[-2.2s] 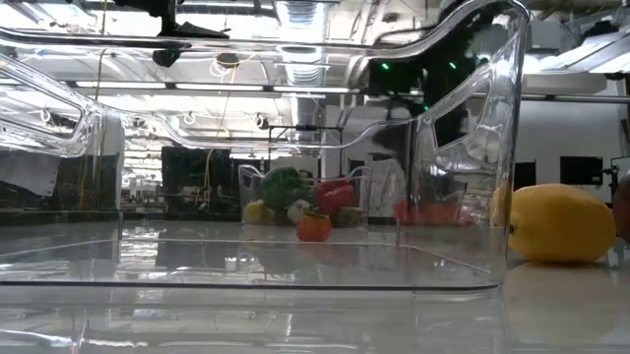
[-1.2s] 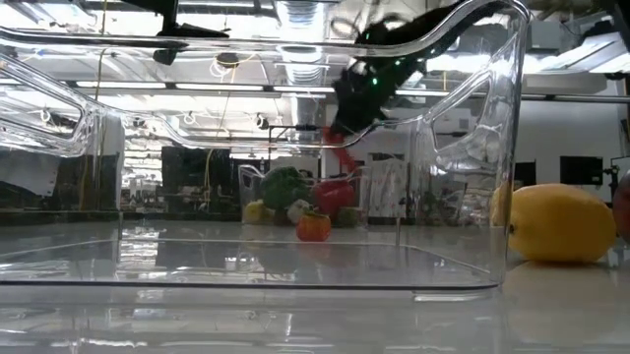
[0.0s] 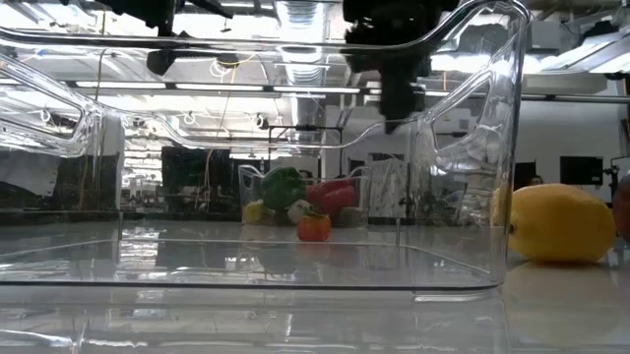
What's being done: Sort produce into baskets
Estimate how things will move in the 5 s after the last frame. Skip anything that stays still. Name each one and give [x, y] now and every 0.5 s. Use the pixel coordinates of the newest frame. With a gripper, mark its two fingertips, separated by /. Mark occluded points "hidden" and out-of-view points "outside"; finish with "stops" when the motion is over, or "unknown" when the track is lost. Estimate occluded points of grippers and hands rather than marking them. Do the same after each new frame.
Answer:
dark red apple: [624, 207] [624, 207] [624, 207] [624, 207] [529, 177] [378, 107] [332, 30] hidden hidden [357, 85] [377, 197]
robot's left gripper: [224, 51]/[232, 20] [221, 57]/[229, 27] [222, 55]/[229, 25] [222, 56]/[229, 25] [222, 54]/[232, 27] [225, 48]/[234, 19] [227, 44]/[235, 13] [228, 43]/[235, 11] outside outside outside
robot's right gripper: [381, 114]/[387, 135] [567, 129]/[566, 149] outside/[619, 166] outside/[628, 211] [556, 188]/[546, 189] [357, 109]/[369, 122] [322, 8]/[312, 48] outside outside/[340, 8] [331, 23]/[355, 100] outside/[378, 0]

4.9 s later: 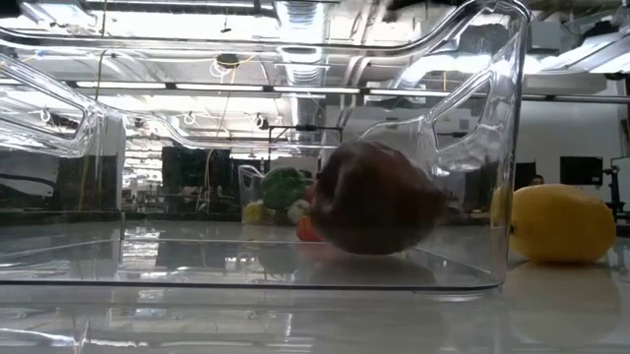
dark red apple: [377, 198] [375, 196] [361, 196] stops
green lime: hidden hidden hidden hidden hidden hidden hidden hidden [213, 39] [239, 145] [257, 214]
robot's left gripper: outside outside outside outside outside outside outside outside outside [245, 100]/[224, 51] [304, 110]/[330, 66]
robot's right gripper: outside/[387, 26] outside outside outside outside outside outside outside outside/[399, 8] outside/[500, 5] outside/[490, 34]

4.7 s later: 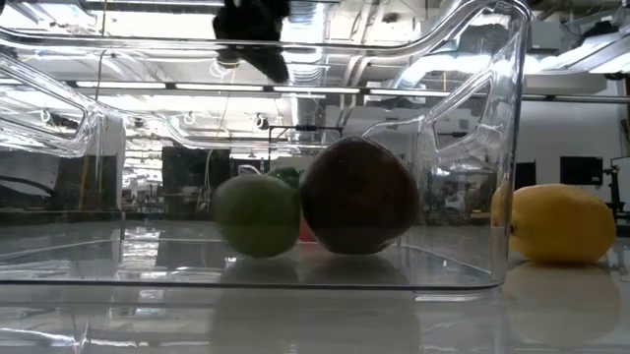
red strawberry with green top: [313, 227] [313, 227] [313, 227] [313, 227] [313, 227] [312, 197] [311, 121] [309, 45] [249, 77] [151, 180] [112, 221]
robot's left gripper: [283, 82]/[283, 30] [307, 138]/[329, 102] [328, 144]/[307, 138] [323, 171]/[285, 177] [335, 176]/[294, 183] [334, 214]/[295, 220] [317, 232]/[298, 236] [341, 94]/[327, 90] outside [280, 69]/[262, 1] outside
robot's right gripper: outside/[521, 13] [436, 0]/[478, 42] outside/[504, 4] outside/[508, 1] outside outside outside outside/[510, 6] outside/[528, 30] [624, 28]/[586, 96] [610, 174]/[524, 197]

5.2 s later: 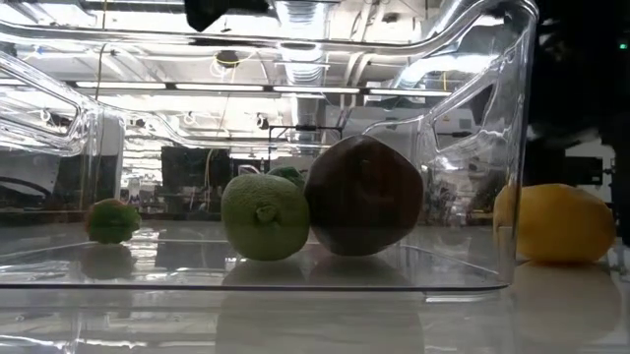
large yellow lemon: [555, 223] [554, 201] [421, 54] [166, 206] [155, 206] [144, 206] stops
robot's left gripper: [268, 9]/outside outside [251, 36]/[257, 13] [251, 29]/[252, 0] [245, 35]/[246, 8] [247, 38]/[249, 13] [249, 42]/[253, 19] [251, 39]/[254, 16] [250, 38]/[251, 14] [249, 39]/[250, 16] [242, 47]/[243, 25]
robot's right gripper: outside/[542, 244] [612, 231]/[568, 233] outside/[448, 37] [487, 7]/[464, 55] outside outside outside/[619, 231] [604, 163]/[590, 172] outside outside outside

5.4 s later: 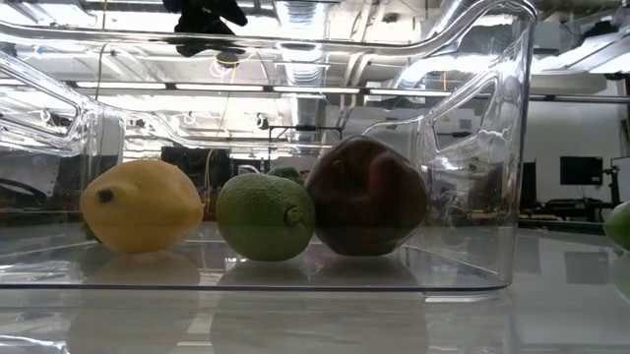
dark red apple: [365, 196] [365, 196] [365, 196] [407, 198] [407, 198] [407, 198] [407, 198] [392, 196] [373, 195] stops
large yellow lemon: [142, 206] [142, 206] [142, 206] [137, 206] [137, 206] [137, 206] [137, 206] [129, 206] [120, 206] stops
bright yellow lemon: hidden [432, 28] [331, 124] [239, 206] [244, 206] [245, 206] [245, 206] [234, 207] [219, 209] stops
green lime: [622, 225] [622, 225] [622, 225] [622, 225] [622, 225] [618, 225] [486, 70] [388, 104] [307, 195] [290, 213] [290, 213]
robot's left gripper: [242, 48]/[244, 26] [249, 42]/[251, 20] [245, 44]/[248, 22] [242, 47]/[243, 24] [243, 46]/[244, 24] [243, 46]/[244, 23] [243, 47]/[245, 25] [252, 38]/[255, 15] stops
robot's right gripper: outside [468, 48]/[441, 77] [387, 37]/[365, 78] [473, 50]/[459, 77] outside/[607, 193] outside [508, 82]/[495, 111] outside/[368, 31] [529, 53]/[508, 90] outside outside

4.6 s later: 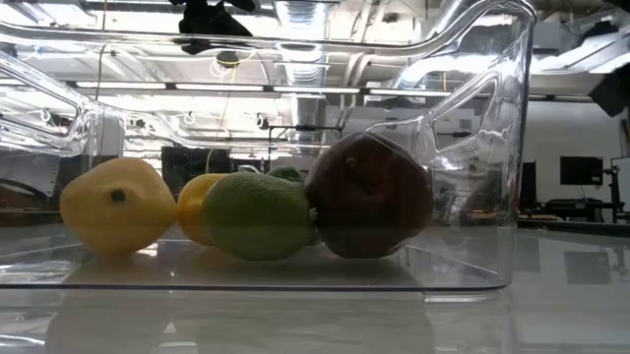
dark red apple: [369, 195] [369, 195] [369, 195] [369, 195] [369, 195] [393, 196] [416, 197] stops
bright red apple: hidden hidden [606, 108] [398, 4] [344, 30] [309, 97] [293, 145] stops
robot's left gripper: [250, 37]/[252, 12] [250, 37]/[252, 12] [233, 5]/outside outside [176, 15]/outside [158, 40]/[154, 13] [145, 56]/[143, 30] [144, 62]/[143, 36] [142, 71]/[142, 48] [137, 82]/[144, 70] [144, 104]/[152, 95]
robot's right gripper: outside outside outside/[618, 149] outside/[394, 21] outside/[330, 23] outside/[390, 73] [403, 13]/[411, 76] [461, 15]/[461, 69] [507, 26]/[500, 78] [504, 48]/[498, 96] [492, 99]/[494, 145]

